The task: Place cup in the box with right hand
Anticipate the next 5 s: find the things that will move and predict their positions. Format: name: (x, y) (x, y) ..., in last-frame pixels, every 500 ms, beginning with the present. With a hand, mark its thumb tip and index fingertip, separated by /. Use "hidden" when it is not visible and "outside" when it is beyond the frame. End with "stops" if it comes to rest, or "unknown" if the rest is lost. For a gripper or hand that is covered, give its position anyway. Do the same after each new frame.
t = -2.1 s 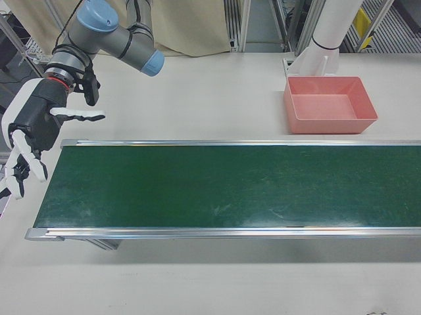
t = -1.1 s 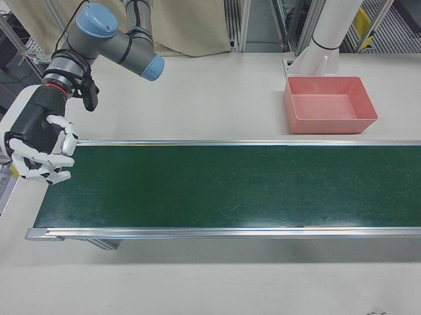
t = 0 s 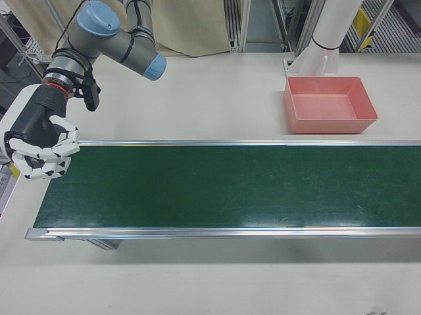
five-fingered robot hand: (58, 146)/(79, 148) (58, 147)/(79, 150) (64, 151)/(83, 154) (81, 160)/(92, 161) (99, 170)/(101, 169) (112, 178)/(108, 176) (110, 180)/(108, 179) (114, 179)/(109, 185) (127, 172)/(110, 198) (141, 165)/(112, 210) (153, 159)/(116, 220)

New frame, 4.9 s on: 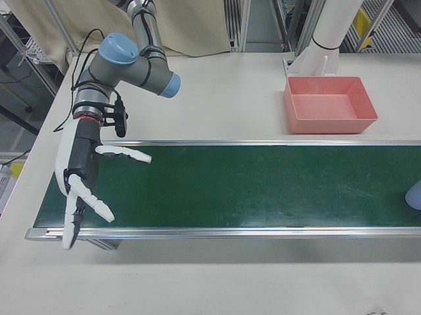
blue plastic cup: (420, 194) (405, 193) (390, 191) (373, 190) (345, 190) (320, 189) (296, 189) (272, 189) (244, 189) (217, 189) (195, 189)
five-fingered robot hand: (151, 160)/(112, 220) (162, 156)/(128, 221) (173, 153)/(143, 223) (183, 150)/(158, 224) (189, 154)/(164, 223) (196, 155)/(174, 222) (204, 155)/(184, 221) (210, 157)/(192, 220) (214, 161)/(197, 220) (218, 166)/(202, 220) (212, 174)/(199, 218)

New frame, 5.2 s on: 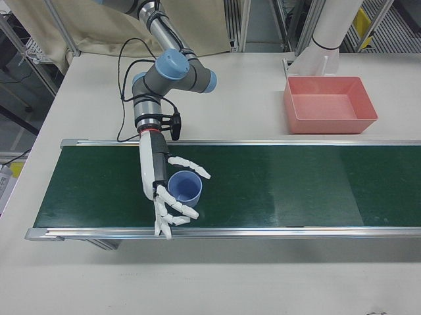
blue plastic cup: (185, 189) (183, 183) (246, 138) (310, 93) (336, 71) (332, 71) (325, 78) (316, 93) (311, 102) hidden hidden
five-fingered robot hand: (209, 177)/(197, 217) (205, 179)/(201, 196) (260, 131)/(266, 143) (316, 82)/(332, 90) (340, 60)/(358, 67) (337, 59)/(357, 72) (332, 60)/(354, 81) (333, 58)/(354, 86) (331, 60)/(353, 89) (324, 69)/(349, 90) (317, 77)/(346, 91)

